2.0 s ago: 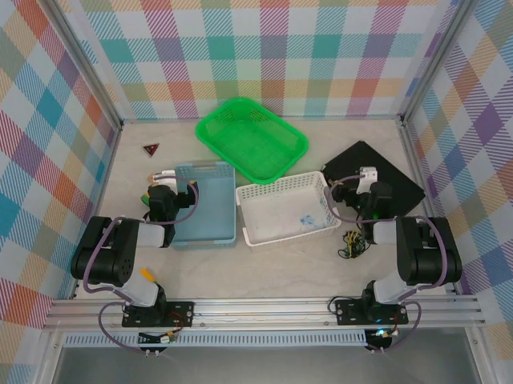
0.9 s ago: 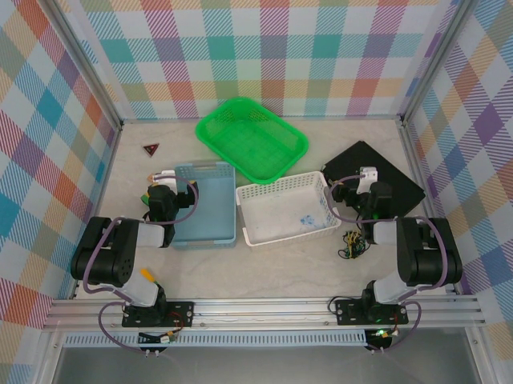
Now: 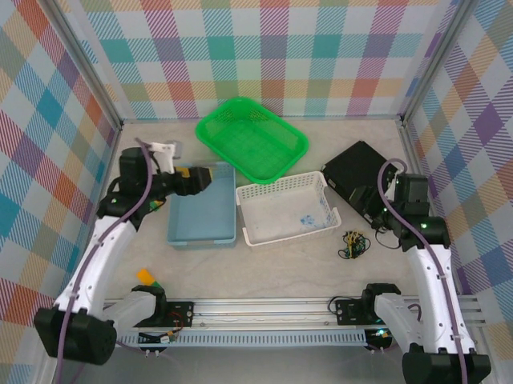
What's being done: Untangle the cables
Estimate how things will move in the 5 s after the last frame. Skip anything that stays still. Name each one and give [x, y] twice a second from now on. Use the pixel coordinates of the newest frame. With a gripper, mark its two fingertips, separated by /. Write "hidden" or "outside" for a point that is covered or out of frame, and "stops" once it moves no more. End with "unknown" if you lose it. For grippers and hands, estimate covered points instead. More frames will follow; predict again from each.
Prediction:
short yellow cable: [354, 242] [354, 242] [354, 242] [354, 243] [368, 213] [342, 147] [299, 145] [276, 141] [268, 139] [273, 142] [278, 145]
long yellow cable: [353, 244] [353, 244] [353, 244] [352, 245] [366, 214] [340, 150] [296, 148] [273, 145] [262, 144] [258, 147] [255, 150]
black cable: [353, 246] [353, 246] [353, 246] [352, 246] [365, 214] [338, 153] [296, 151] [273, 147] [261, 145] [258, 148] [254, 152]
green cable: [354, 245] [354, 245] [354, 245] [354, 245] [367, 214] [340, 149] [295, 148] [272, 143] [260, 141] [257, 144] [254, 148]
robot's left gripper: [191, 171]/[211, 172] [233, 201]/[245, 207] [235, 202]/[247, 208] [235, 204]/[247, 210] [237, 189]/[248, 198] [246, 156]/[258, 170] [251, 146]/[260, 161] [253, 146]/[260, 158] [258, 143]/[260, 153] [257, 141]/[257, 142] [248, 147]/[249, 148]
robot's right gripper: [356, 197]/[374, 207] [352, 237]/[365, 247] [353, 232]/[361, 238] [359, 235]/[359, 235] [375, 205]/[375, 205] [352, 147]/[353, 147] [308, 138]/[308, 138] [282, 142]/[282, 142] [269, 136]/[269, 136] [272, 131]/[272, 131] [289, 139]/[289, 138]

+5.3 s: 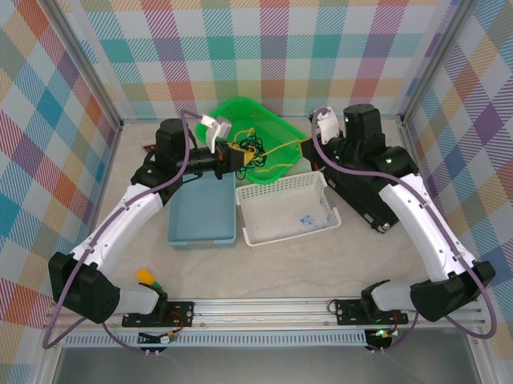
short yellow cable: [281, 146] [327, 145] [335, 150] [319, 169] [304, 202] [295, 222] stops
long yellow cable: [253, 152] [243, 151] [232, 150] [227, 150] [230, 152] [233, 154] [236, 156] [239, 158] [251, 161] [273, 163] [284, 164]
black cable: [252, 154] [241, 153] [229, 152] [223, 152] [227, 154] [230, 156] [233, 159] [236, 161] [237, 164] [236, 166] [238, 170]
green cable: [252, 150] [241, 148] [230, 147] [224, 147] [227, 150] [230, 152] [233, 154] [236, 156] [238, 159] [238, 162] [239, 166]
robot's left gripper: [248, 152]/[249, 153] [237, 150]/[239, 151] [229, 153]/[231, 154] [219, 149]/[221, 150] [221, 151]/[222, 152] [228, 154]/[229, 155] [230, 155]/[231, 156] [230, 156]/[232, 157] [233, 162]/[234, 163] stops
robot's right gripper: [304, 143]/[304, 143] [358, 141]/[358, 141] [356, 144]/[356, 144] [330, 170]/[330, 170] [303, 194]/[320, 191] [282, 176]/[290, 175] [261, 171]/[265, 172] [263, 170]/[263, 170] [292, 175]/[293, 175] [325, 170]/[325, 170] [341, 171]/[342, 171]

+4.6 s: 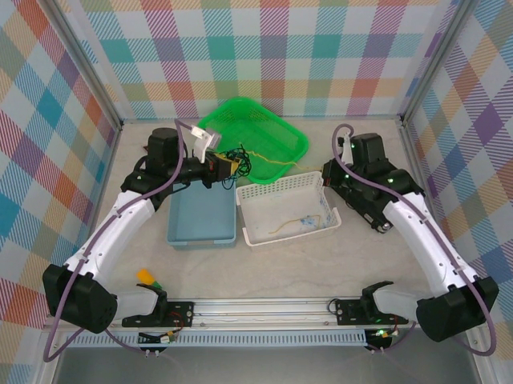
long yellow cable: [277, 163] [285, 165] [290, 166] [292, 167] [286, 172] [280, 177] [277, 181] [277, 183] [283, 174] [306, 159] [330, 148]
black cable: [236, 166] [238, 170] [239, 172] [239, 174] [243, 178] [246, 181] [248, 185] [250, 191] stops
green cable: [238, 162] [240, 167] [241, 169] [242, 170] [245, 174] [248, 178] [250, 182] [252, 187] stops
robot's left gripper: [233, 162]/[234, 163] [233, 166]/[234, 167] [233, 166]/[235, 168] [233, 168]/[235, 169] [229, 163]/[230, 164] [233, 159]/[234, 160] [249, 186]/[250, 188] [250, 188]/[251, 190] [251, 187]/[252, 189] [255, 178]/[256, 180] [253, 188]/[254, 190]
robot's right gripper: [327, 171]/[328, 171] [343, 171]/[344, 172] [352, 171]/[352, 171] [356, 169]/[356, 169] [355, 168]/[361, 170] [332, 175]/[346, 169] [282, 195]/[290, 173] [279, 200]/[283, 186] [286, 176]/[286, 176] [299, 150]/[299, 150] [335, 120]/[336, 120]

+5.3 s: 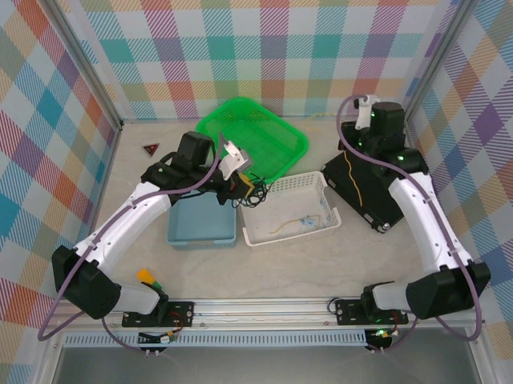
short yellow cable: [295, 222] [295, 222] [295, 222] [297, 221] [303, 221] stops
long yellow cable: [341, 143] [321, 166] [302, 188] [287, 204] [280, 210] [277, 214] stops
black cable: [252, 192] [240, 188] [228, 183] [228, 182] [246, 185] [257, 186] [259, 186] [260, 187] [266, 185] [269, 182] [269, 182]
green cable: [254, 188] [242, 184] [230, 180] [230, 179] [248, 182] [259, 183] [261, 183] [263, 184] [269, 182] stops
robot's left gripper: [251, 186]/[252, 187] [230, 169]/[231, 170] [217, 176]/[218, 177] [218, 175]/[219, 176] [247, 179]/[248, 180] [257, 180]/[258, 181] [259, 181]/[260, 182] [253, 174]/[258, 181] [244, 177]/[252, 186] [241, 182]/[247, 183] [258, 181]/[262, 179]
robot's right gripper: [344, 126]/[344, 126] [325, 155]/[325, 155] [295, 162]/[295, 162] [287, 172]/[301, 160] [269, 194]/[277, 183] [261, 195]/[269, 186] [261, 190]/[266, 184] [267, 187]/[268, 187] [277, 183]/[278, 182] stops

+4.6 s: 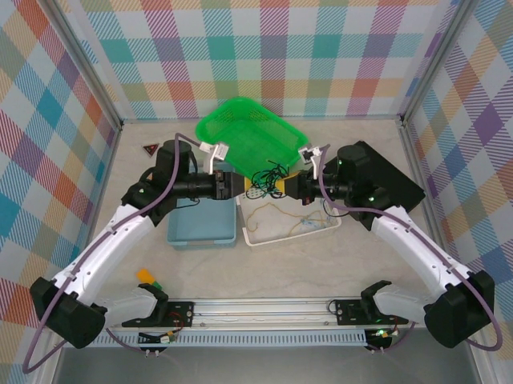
black cable: [269, 182] [269, 182] [270, 182] [276, 190] [299, 182] [300, 176] [296, 148] [293, 142] [289, 145] [292, 147] [293, 162]
green cable: [271, 180] [272, 179] [271, 179] [277, 186] [298, 175] [299, 170] [296, 141] [295, 134] [293, 138] [299, 139] [301, 154]
robot's left gripper: [245, 184]/[251, 184] [258, 182]/[262, 180] [260, 181]/[260, 181] [251, 177]/[251, 177] [226, 164]/[227, 164] [224, 171]/[238, 175] [248, 172]/[258, 178] [264, 164]/[274, 170] [271, 161]/[275, 163] [266, 167]/[266, 167] [236, 165]/[237, 165]
robot's right gripper: [278, 184]/[278, 183] [277, 183]/[278, 182] [279, 182]/[279, 181] [287, 191]/[288, 190] [307, 179]/[309, 179] [311, 173]/[312, 173] [309, 147]/[310, 147] [308, 140]/[308, 140] [303, 142]/[304, 143] [311, 141]/[312, 141] [317, 153]/[318, 153]

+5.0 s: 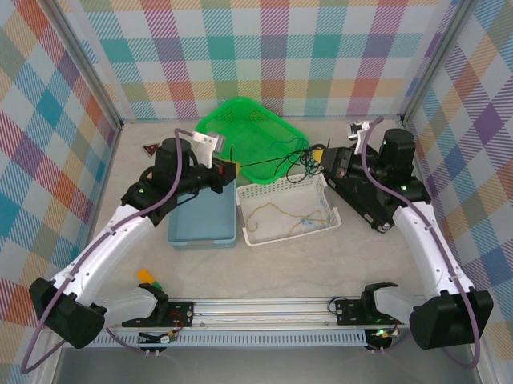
black cable: [293, 162] [304, 166] [310, 171] [296, 185] [286, 196] [292, 208] [302, 224] [297, 234] [291, 243] [288, 246] [290, 222]
green cable: [301, 154] [311, 158] [315, 160] [303, 175] [292, 188] [297, 198] [309, 211] [304, 225] [300, 239] [296, 244] [293, 219]
robot's left gripper: [236, 165]/[236, 165] [230, 153]/[230, 153] [188, 146]/[188, 146] [223, 148]/[237, 161] [258, 172]/[265, 189] [272, 183]/[272, 184] [292, 207]/[292, 207] [288, 229]/[288, 230] [283, 240]/[283, 240] [282, 242]/[282, 242] [282, 230]/[282, 231]
robot's right gripper: [317, 153]/[318, 153] [320, 172]/[321, 171] [337, 166]/[338, 166] [317, 176]/[318, 175] [302, 189]/[303, 187] [302, 190]/[303, 188] [318, 212]/[319, 210] [312, 243]/[312, 241] [309, 258]/[312, 248] [307, 255]/[312, 238] [316, 212]/[325, 198]

